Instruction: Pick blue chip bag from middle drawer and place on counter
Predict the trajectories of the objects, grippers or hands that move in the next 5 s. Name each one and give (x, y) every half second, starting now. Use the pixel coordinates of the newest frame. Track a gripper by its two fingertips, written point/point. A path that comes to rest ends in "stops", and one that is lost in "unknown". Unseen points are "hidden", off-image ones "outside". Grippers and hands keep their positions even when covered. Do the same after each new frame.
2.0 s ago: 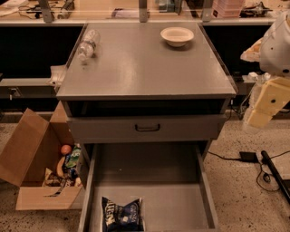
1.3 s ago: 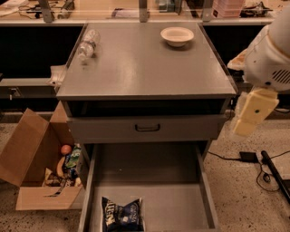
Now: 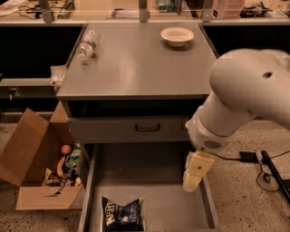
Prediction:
robot gripper with yellow fingers: (189, 189)/(187, 177) (170, 218)/(168, 205) (158, 229)/(157, 217) (150, 230)/(148, 220) (141, 230)/(140, 222) (139, 230)/(138, 222) (133, 230)/(132, 219) (129, 229)/(129, 219) (126, 228)/(126, 218) (125, 222)/(124, 216) (123, 217)/(123, 213)

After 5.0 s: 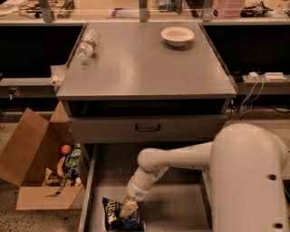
blue chip bag: (123, 217) (129, 207) (135, 193) (134, 188) (130, 174) (126, 157) (125, 151) (133, 119) (142, 91) (149, 72) (152, 67)
robot gripper with yellow fingers: (123, 217)/(123, 213) (130, 207)/(129, 202) (136, 193)/(136, 187) (135, 188)/(135, 183) (133, 176)/(133, 170) (130, 159)/(131, 153) (129, 154)/(130, 147) (138, 123)/(139, 116) (146, 96)/(149, 89) (153, 77)/(156, 70) (156, 71)/(159, 66)

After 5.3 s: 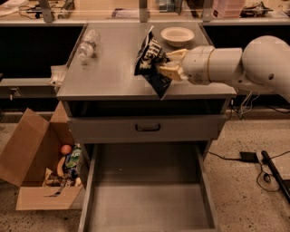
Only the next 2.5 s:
blue chip bag: (154, 63) (164, 57) (172, 55) (171, 56) (167, 58) (163, 60)
robot gripper with yellow fingers: (158, 68)/(161, 63) (168, 58)/(171, 55) (174, 55)/(176, 52) (173, 56)/(176, 52) (169, 60)/(173, 51) (164, 63)/(170, 49)

